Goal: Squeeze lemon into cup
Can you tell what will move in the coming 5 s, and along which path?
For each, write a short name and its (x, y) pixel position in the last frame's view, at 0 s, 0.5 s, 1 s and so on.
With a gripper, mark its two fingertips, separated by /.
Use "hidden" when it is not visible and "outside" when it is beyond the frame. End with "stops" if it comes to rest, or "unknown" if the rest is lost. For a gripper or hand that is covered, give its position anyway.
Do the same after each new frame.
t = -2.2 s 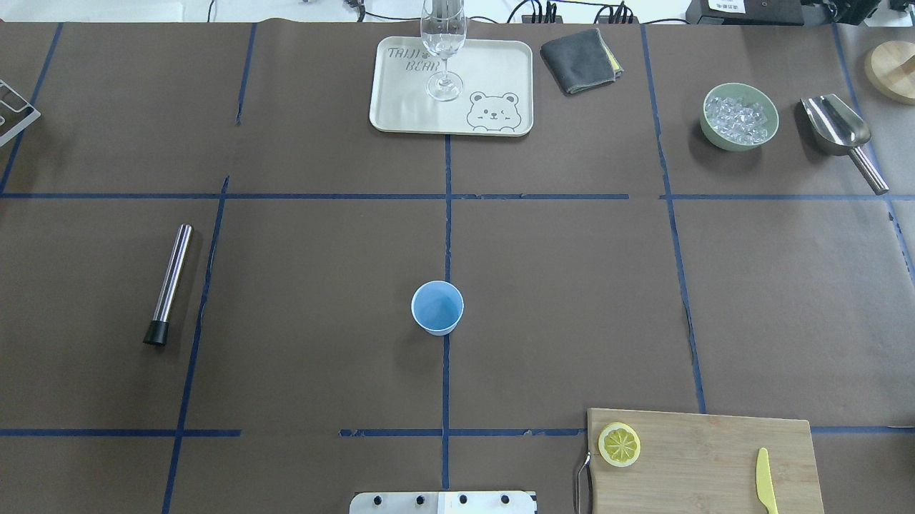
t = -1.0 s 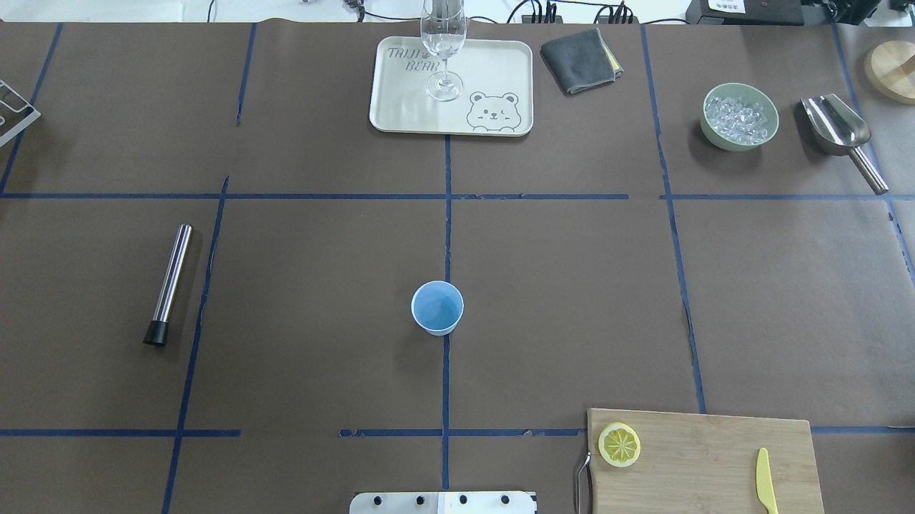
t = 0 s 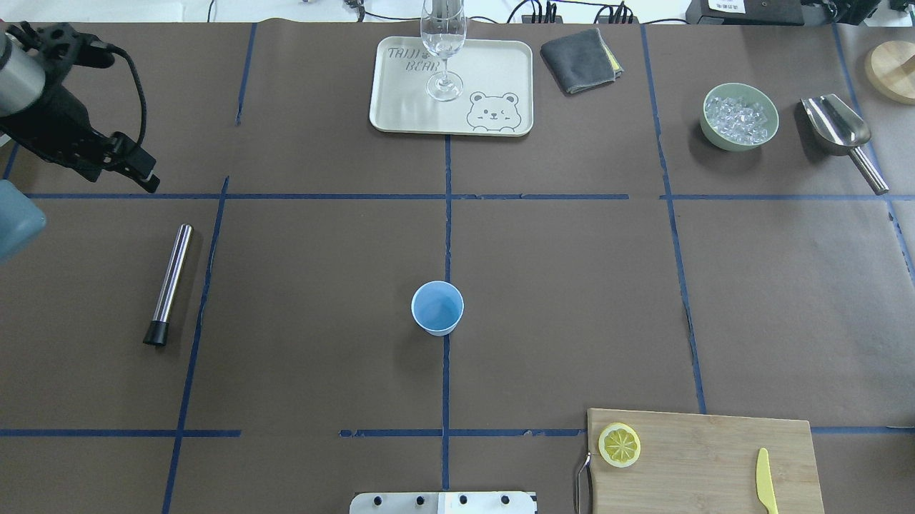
robot's left gripper: (99, 176)/(153, 187) (143, 191)/(195, 201) (148, 192)/(199, 201) (150, 192)/(199, 202) (149, 193)/(197, 204) (152, 191)/(200, 202) (151, 190)/(200, 201) (150, 188)/(198, 199) (148, 186)/(197, 196) stops
robot's right gripper: outside outside (843, 176)/(900, 189) (718, 257)/(779, 266) (613, 350)/(674, 360) (583, 414)/(643, 421) (588, 422)/(646, 428) (584, 432)/(643, 438) (586, 436)/(642, 442) (591, 435)/(643, 441) (595, 436)/(636, 440)

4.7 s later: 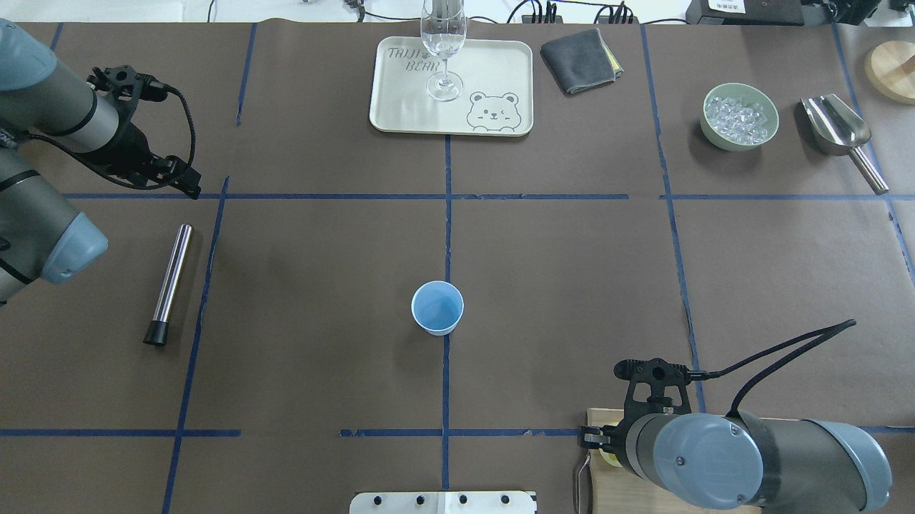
lemon slice: (619, 444) (616, 446) (618, 447) (619, 444) (612, 426) (588, 399) (524, 350) (459, 309) (428, 293) (433, 300) (437, 307)
robot's right gripper: (593, 435)/(641, 440) (596, 435)/(635, 440) (599, 435)/(630, 438) (608, 435)/(626, 437) (605, 413)/(625, 416) (576, 386)/(596, 391) (502, 327)/(523, 333) (444, 288)/(464, 294) (419, 276)/(441, 283) (428, 290)/(451, 297) (428, 294)/(457, 302)

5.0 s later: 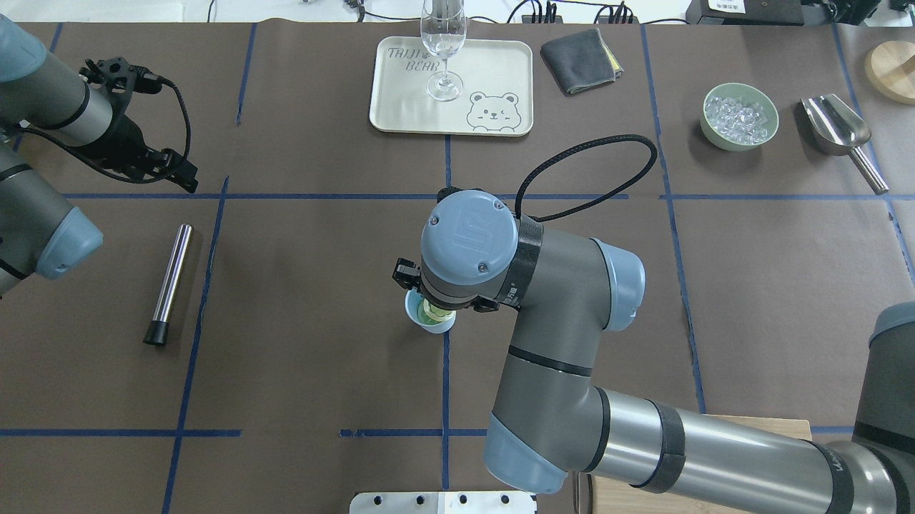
steel muddler with black tip: (169, 284) (169, 284) (169, 284) (169, 284) (169, 284) (169, 284) (169, 284) (167, 284) (163, 283) (160, 281) (149, 262)
robot's left gripper: (143, 177)/(192, 188) (144, 177)/(193, 187) (146, 181)/(195, 191) (140, 197)/(189, 206) (152, 224)/(202, 234) (156, 239)/(204, 249) (152, 243)/(201, 253) (155, 246)/(197, 255) (166, 250)/(189, 255) (168, 248)/(183, 251) (152, 218)/(169, 222)
robot's right gripper: (428, 294)/(456, 302) (418, 291)/(464, 305) (429, 274)/(487, 293) (490, 233)/(550, 249) (545, 185)/(606, 197) (587, 150)/(650, 159) (600, 141)/(662, 151) (601, 140)/(664, 149) (603, 137)/(665, 148) (607, 133)/(670, 143) (659, 122)/(722, 128)

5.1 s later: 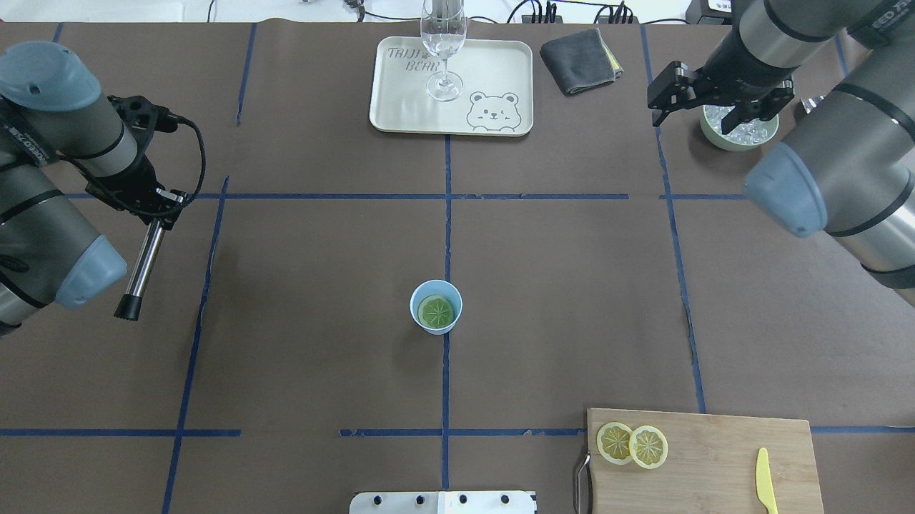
steel muddler with black tip: (146, 257) (164, 185) (182, 116) (211, 73) (240, 49) (255, 46) (297, 92) (346, 152) (366, 199) (387, 232) (408, 246)
robot's left gripper: (151, 204)/(169, 208) (170, 136)/(188, 141) (178, 61)/(198, 66) (199, 11)/(220, 16) outside outside (285, 19)/(303, 24) (322, 112)/(341, 114) (343, 183)/(363, 185) (387, 204)/(408, 210) (406, 215)/(428, 223)
robot's right gripper: (679, 120)/(743, 124) (777, 127)/(839, 122) (898, 160)/outside outside outside outside outside outside stops

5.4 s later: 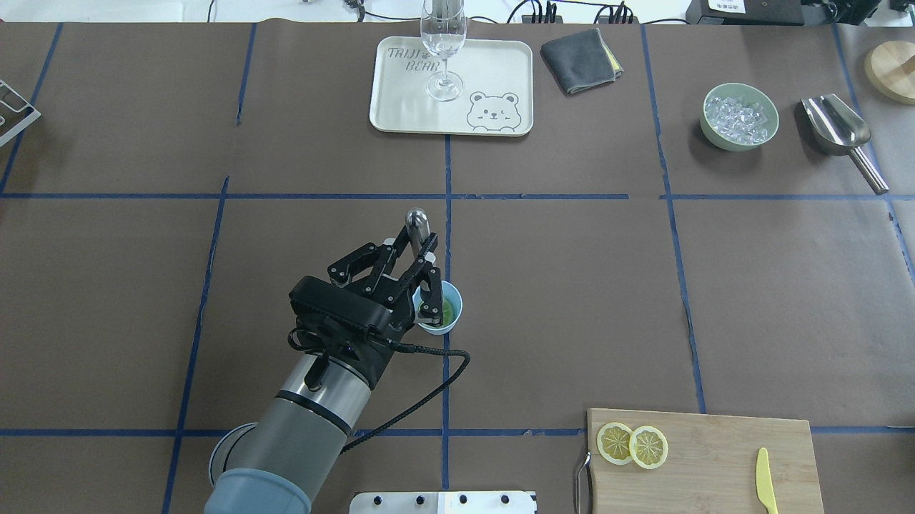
steel muddler with black tip: (425, 257) (427, 264) (432, 278) (434, 282) (435, 283) (436, 282) (435, 257) (432, 206) (385, 184) (328, 169) (239, 167)
robot's left gripper: (413, 225)/(433, 233) (419, 238)/(440, 246) (422, 253)/(442, 261) (425, 259)/(444, 267) (427, 262)/(446, 269) (428, 256)/(447, 264) (425, 225)/(446, 234) (414, 156)/(437, 165) (394, 107)/(415, 119) (329, 110)/(347, 123) (243, 123)/(257, 137)

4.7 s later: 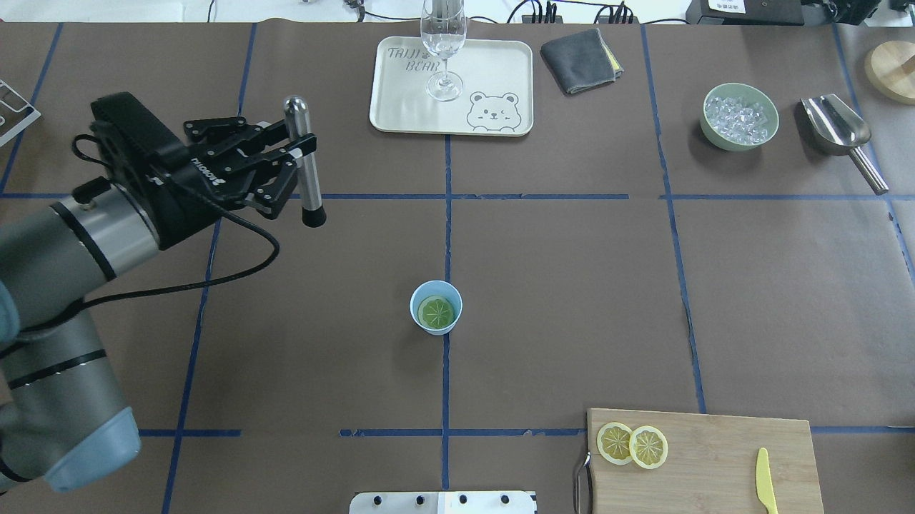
steel muddler with black tip: (305, 163) (195, 169) (113, 191) (87, 222) (102, 244) (147, 262) (135, 277) (124, 293) (135, 286) (132, 279) (131, 277)
robot's left gripper: (300, 120)/(317, 134) (202, 124)/(214, 139) (116, 147)/(128, 160) (86, 179)/(99, 188) (97, 200)/(113, 202) (146, 222)/(164, 223) (148, 251)/(164, 253) (127, 262)/(144, 264) (137, 253)/(153, 255) (132, 247)/(149, 248) (121, 243)/(158, 246)

